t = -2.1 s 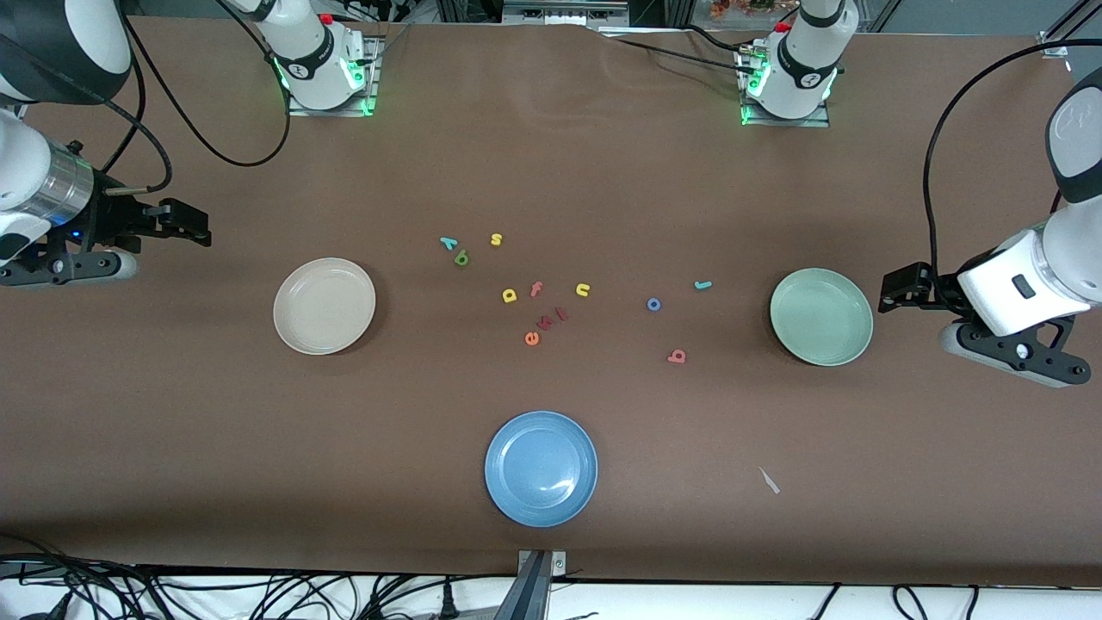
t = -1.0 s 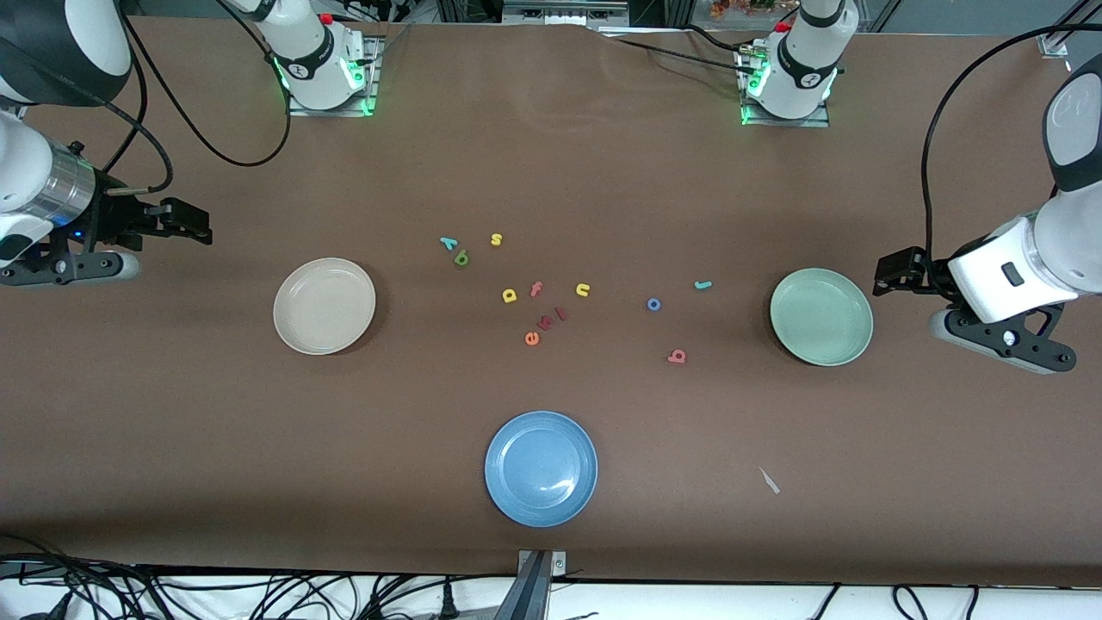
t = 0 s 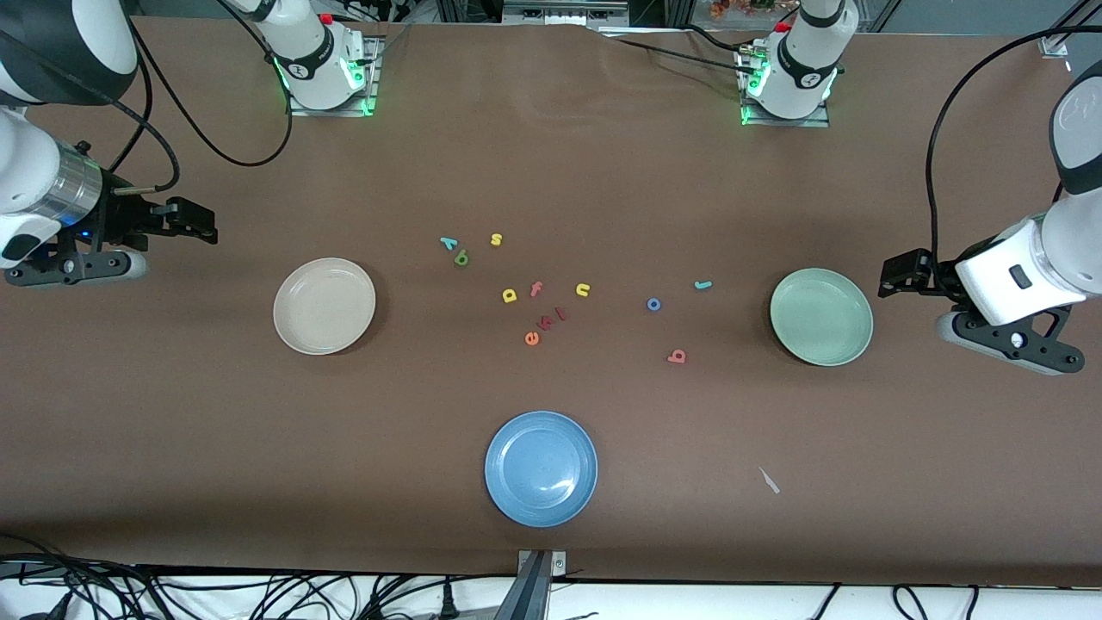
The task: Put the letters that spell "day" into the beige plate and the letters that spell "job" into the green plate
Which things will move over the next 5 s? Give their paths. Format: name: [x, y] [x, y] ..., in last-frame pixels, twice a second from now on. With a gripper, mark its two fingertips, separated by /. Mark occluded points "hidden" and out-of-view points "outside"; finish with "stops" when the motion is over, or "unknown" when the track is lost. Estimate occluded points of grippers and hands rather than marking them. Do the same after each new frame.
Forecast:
robot's left gripper: [883, 290]/[948, 313] [883, 291]/[948, 313] [882, 291]/[947, 314] [882, 291]/[947, 314] [882, 291]/[947, 314] [882, 291]/[947, 314] [882, 291]/[947, 314] [866, 291]/[928, 313] [765, 293]/[815, 309] [695, 334]/[743, 336] [666, 354]/[708, 353]

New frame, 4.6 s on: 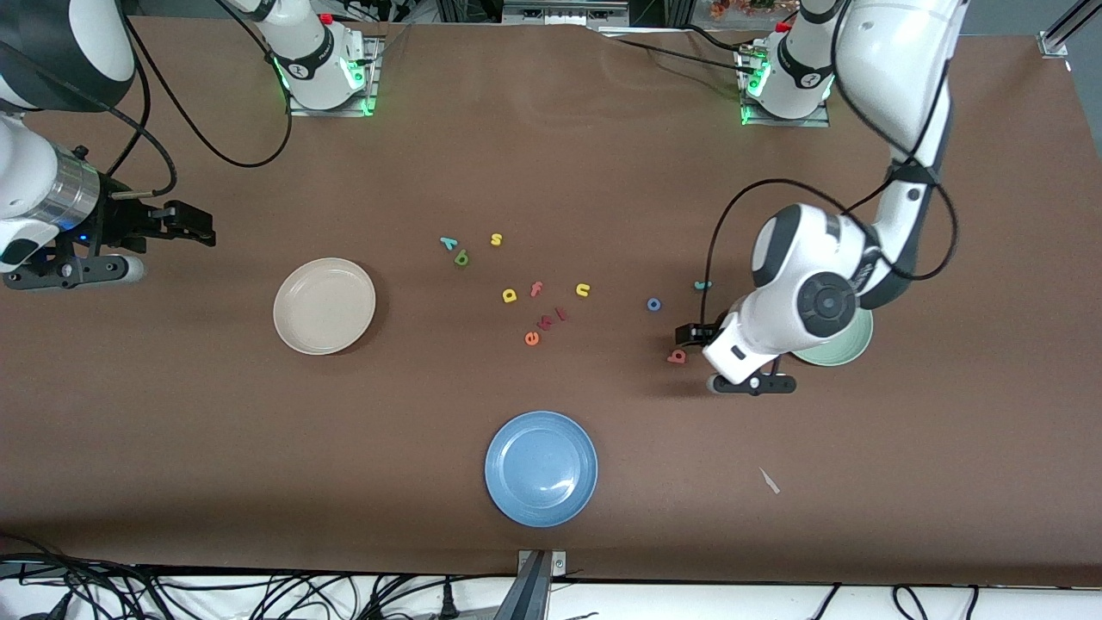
red letter b: [677, 356] hidden hidden hidden hidden hidden hidden hidden hidden hidden [814, 320]
robot's left gripper: [684, 340]/[731, 341] [665, 355]/[706, 354] [660, 361]/[694, 359] [656, 357]/[684, 356] [663, 358]/[682, 357] [669, 361]/[686, 361] [777, 329]/[796, 331] [817, 315]/[835, 319] [787, 313]/[832, 322] [673, 308]/[720, 307] [633, 319]/[669, 314]
robot's right gripper: [148, 247]/[211, 240] [151, 247]/[213, 240] [151, 247]/[213, 240] [151, 247]/[213, 240] [151, 247]/[213, 240] [156, 247]/[218, 240] [168, 248]/[229, 240] [212, 245]/[270, 237] [321, 258]/[377, 255] [375, 271]/[425, 274] [418, 239]/[462, 244]

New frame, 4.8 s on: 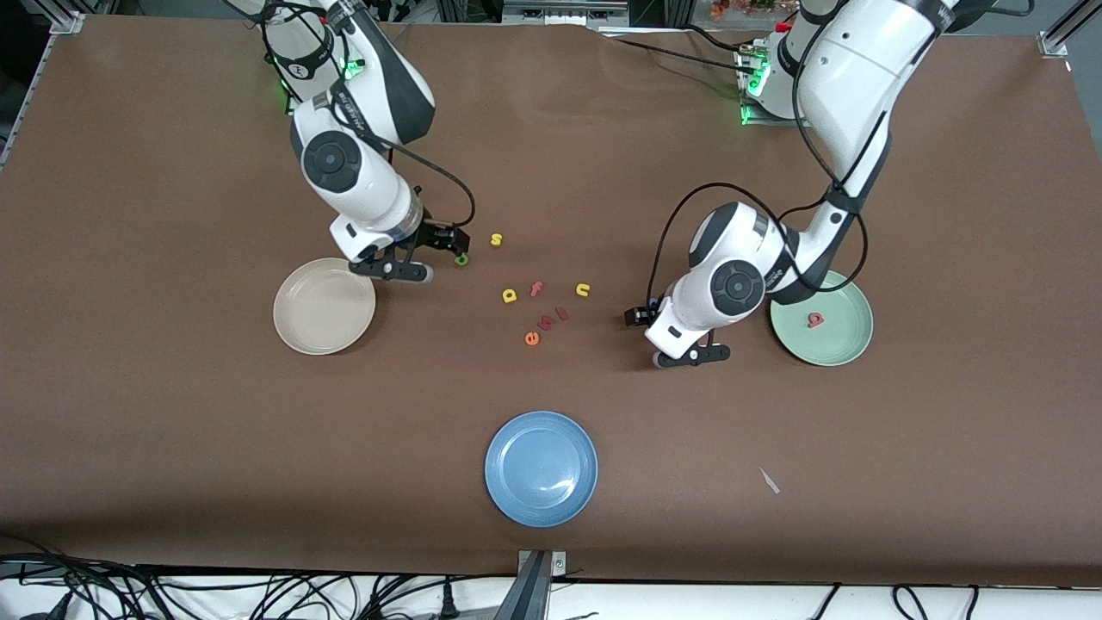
blue letter o: [653, 305] hidden hidden hidden hidden hidden hidden hidden hidden hidden [804, 298]
green letter d: [462, 258] hidden hidden hidden [462, 258] hidden hidden hidden hidden [343, 293] [343, 293]
robot's left gripper: [634, 319]/[675, 315] [635, 318]/[668, 313] [637, 308]/[668, 303] [642, 304]/[666, 300] [644, 308]/[660, 305] [653, 315]/[665, 314] [766, 300]/[779, 301] [810, 288]/[822, 290] [798, 294]/[836, 299] [706, 298]/[752, 297] [685, 290]/[724, 287]
robot's right gripper: [411, 246]/[457, 251] [429, 234]/[471, 239] [438, 244]/[479, 249] [444, 252]/[483, 255] [453, 256]/[478, 258] [458, 258]/[470, 259] [414, 270]/[427, 271] [329, 281]/[343, 280] [312, 284]/[328, 282] [304, 284]/[336, 280] [350, 268]/[380, 269]

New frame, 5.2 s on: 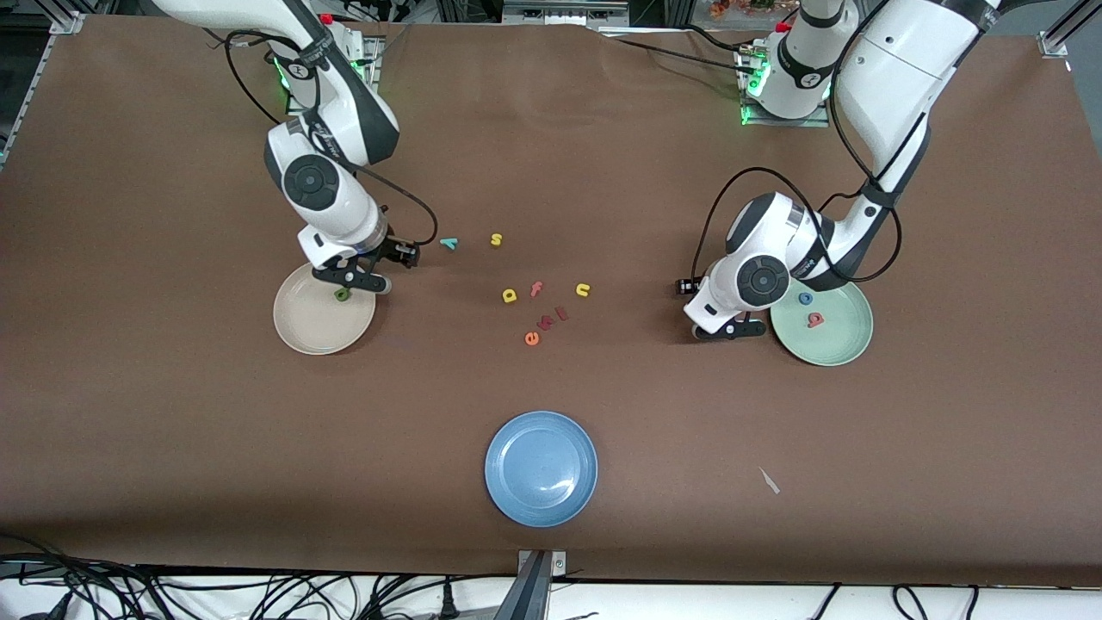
teal letter y: [448, 243] [448, 243] [448, 243] hidden hidden hidden hidden hidden hidden [353, 291] [353, 291]
robot's left gripper: [686, 286]/[722, 284] [686, 287]/[715, 286] [691, 287]/[708, 286] [692, 286]/[708, 285] [748, 290]/[766, 290] [849, 307]/[867, 309] [834, 317]/[884, 327] [883, 297]/[947, 309] [894, 298]/[960, 313] [911, 300]/[978, 314] [912, 301]/[980, 314]
robot's right gripper: [379, 258]/[407, 264] [417, 248]/[442, 261] [437, 245]/[460, 257] [436, 237]/[459, 248] [437, 236]/[460, 246] [437, 241]/[451, 246] [345, 258]/[362, 261] [320, 264]/[345, 267] [324, 260]/[358, 266] [407, 244]/[438, 256] [460, 244]/[489, 256]

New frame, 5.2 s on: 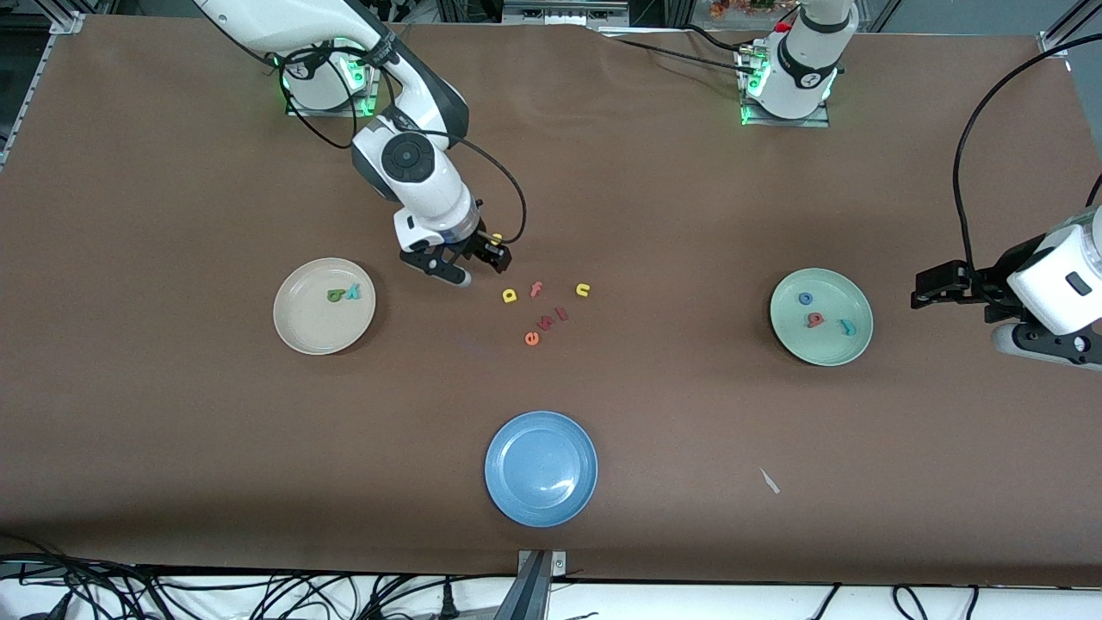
yellow letter a: [508, 296] [508, 296] [508, 296] [508, 296] [508, 296] hidden hidden hidden hidden [343, 317] [343, 317]
robot's right gripper: [470, 255]/[499, 267] [480, 280]/[510, 292] [489, 283]/[518, 295] [494, 289]/[522, 301] [499, 295]/[516, 301] [497, 299]/[510, 304] [422, 308]/[437, 311] [331, 302]/[347, 302] [307, 300]/[351, 299] [277, 292]/[329, 297] [234, 260]/[294, 263]

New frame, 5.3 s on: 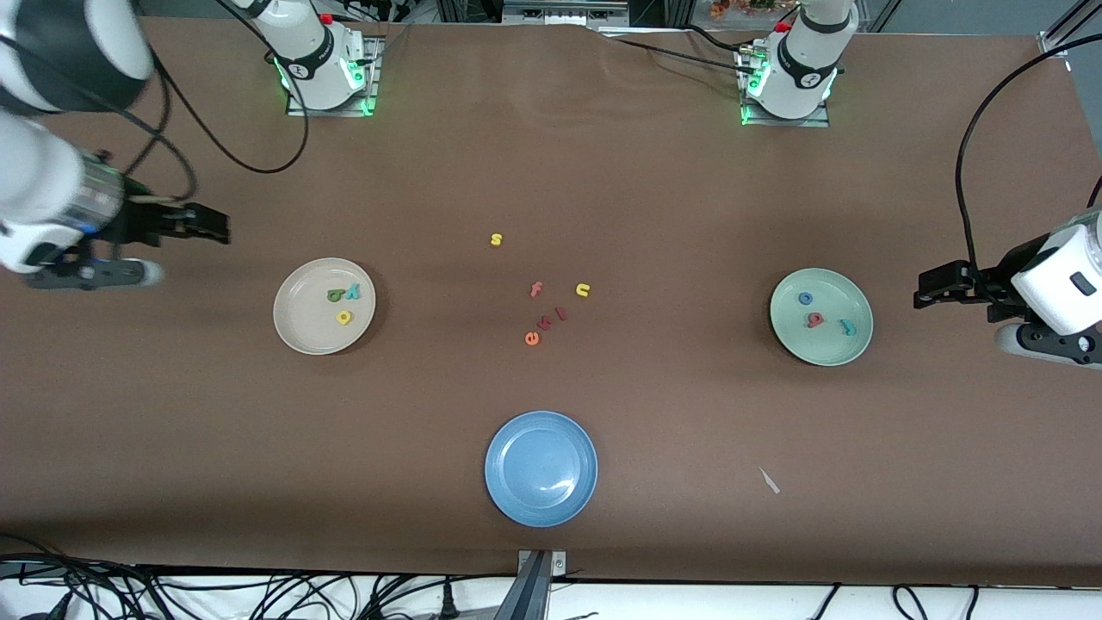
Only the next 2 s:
robot's right gripper: [161, 241]/[224, 238] [131, 239]/[195, 234] [133, 247]/[197, 242] stops

